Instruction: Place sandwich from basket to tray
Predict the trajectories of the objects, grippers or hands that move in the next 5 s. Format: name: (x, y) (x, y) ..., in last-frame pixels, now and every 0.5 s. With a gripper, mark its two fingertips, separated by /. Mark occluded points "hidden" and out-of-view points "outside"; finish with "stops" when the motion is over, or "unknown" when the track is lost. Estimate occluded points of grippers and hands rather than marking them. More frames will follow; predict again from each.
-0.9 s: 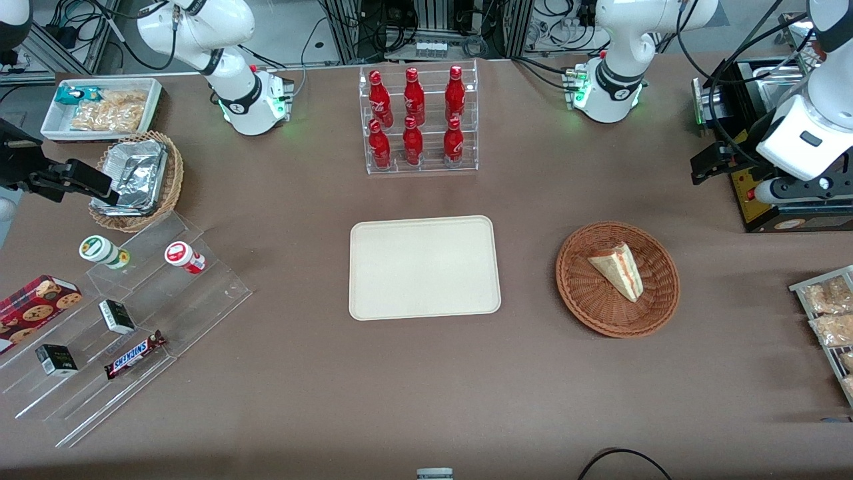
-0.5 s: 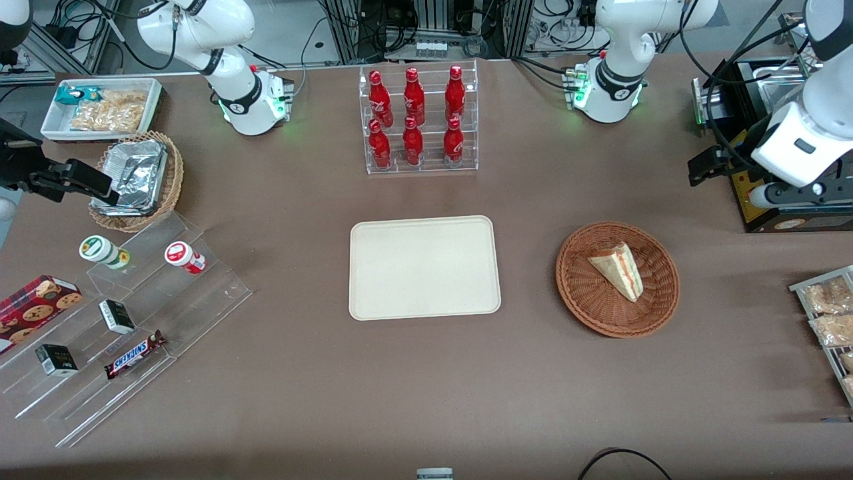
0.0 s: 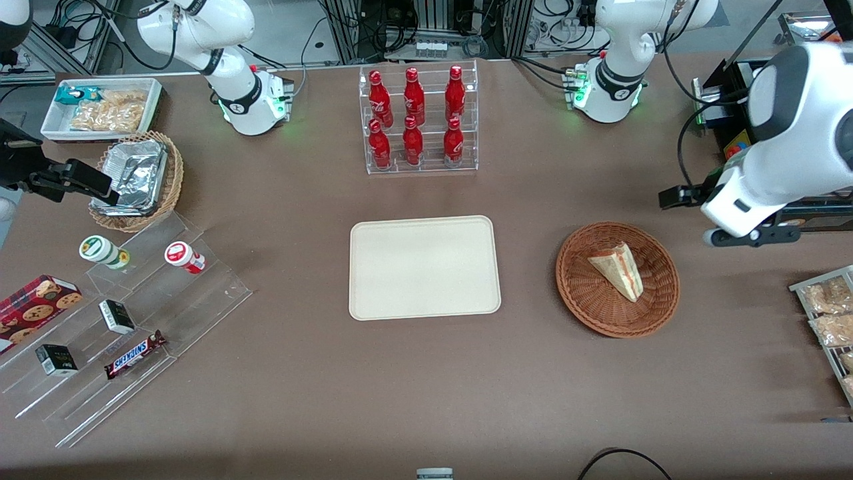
triangular sandwich: (618, 271) (618, 271) (618, 271) (618, 271) (618, 271) (618, 271) (622, 265) (595, 263) (529, 267) (465, 269) (430, 268)
gripper: (665, 205)/(713, 201) (640, 238)/(681, 234) (621, 255)/(655, 239) (618, 266)/(641, 240) (614, 274)/(632, 246) (608, 276)/(623, 253) (615, 264)/(619, 258) (607, 245)/(612, 242) (524, 249)/(530, 248) (459, 255)/(464, 253) (426, 256)/(432, 254)

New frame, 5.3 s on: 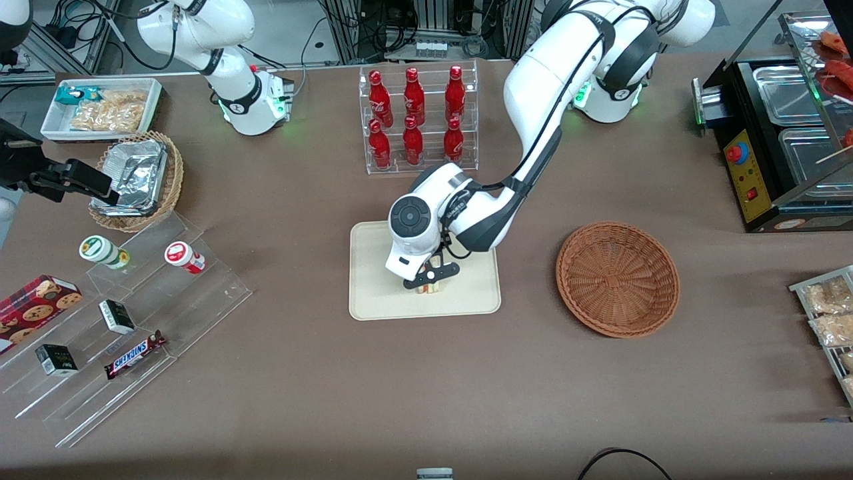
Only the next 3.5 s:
gripper: (423, 255)/(429, 254) (412, 260)/(431, 254) (401, 252)/(438, 241) (445, 252)/(484, 239) (531, 246)/(575, 239) (621, 211)/(669, 209) (685, 177)/(738, 176) (719, 172)/(774, 170)

